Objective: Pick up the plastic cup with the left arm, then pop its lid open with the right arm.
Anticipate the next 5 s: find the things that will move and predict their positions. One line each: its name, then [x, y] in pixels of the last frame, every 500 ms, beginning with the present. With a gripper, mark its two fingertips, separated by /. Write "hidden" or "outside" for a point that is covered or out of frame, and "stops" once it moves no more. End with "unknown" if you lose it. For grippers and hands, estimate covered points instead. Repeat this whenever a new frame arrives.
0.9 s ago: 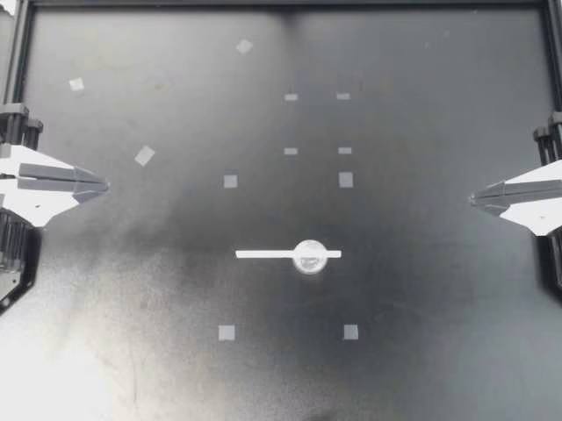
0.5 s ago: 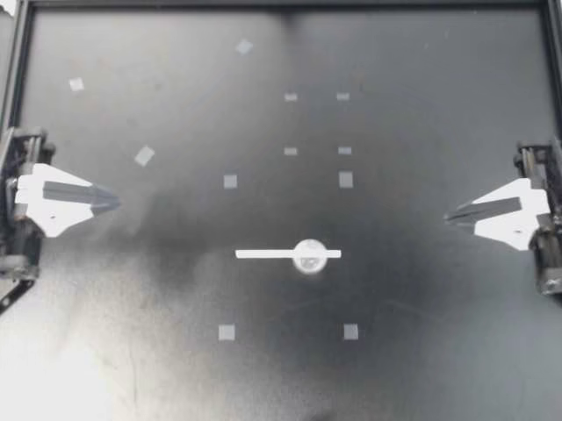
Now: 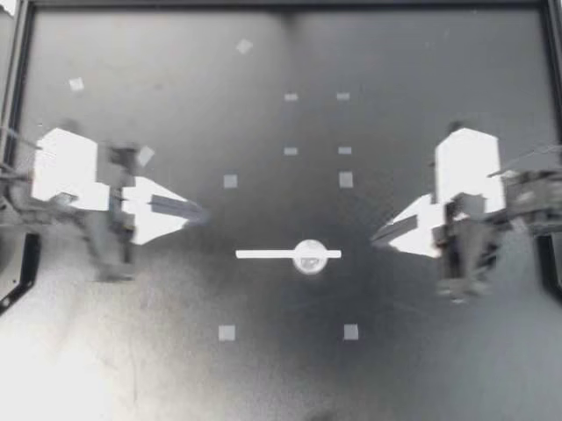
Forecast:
clear plastic cup: [310, 257] [310, 257] [310, 257] [310, 257] [317, 258] [315, 264] [303, 248] [291, 232] [283, 220] [278, 211] [277, 211]
clear plastic lid: [310, 257] [310, 257] [310, 257] [310, 257] [321, 257] [323, 264] [310, 248] [297, 231] [287, 219] [281, 209] [267, 223]
robot's left gripper: [193, 213]/[193, 213] [248, 233]/[248, 233] [267, 227]/[267, 262] [285, 242]/[284, 278] [295, 243]/[294, 278] [301, 243]/[300, 278] [305, 251]/[304, 275] [299, 248]/[299, 267] [255, 200]/[256, 220] [266, 206]/[267, 226] [271, 210]/[272, 230]
robot's right gripper: [387, 235]/[387, 235] [340, 249]/[340, 249] [327, 252]/[327, 252] [325, 252]/[325, 252] [336, 254]/[336, 254] [334, 254]/[334, 254] [334, 253]/[334, 253] [355, 248]/[356, 247] [335, 232]/[333, 222] [317, 219]/[308, 211] [331, 220]/[308, 203]

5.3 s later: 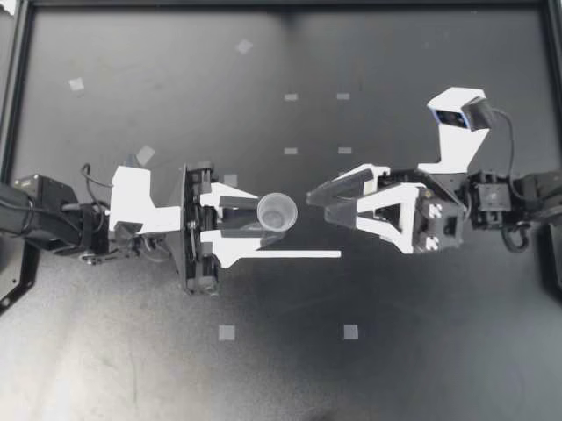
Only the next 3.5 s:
robot's right gripper: [346, 214]/[319, 192] [367, 254]/[355, 181] stops

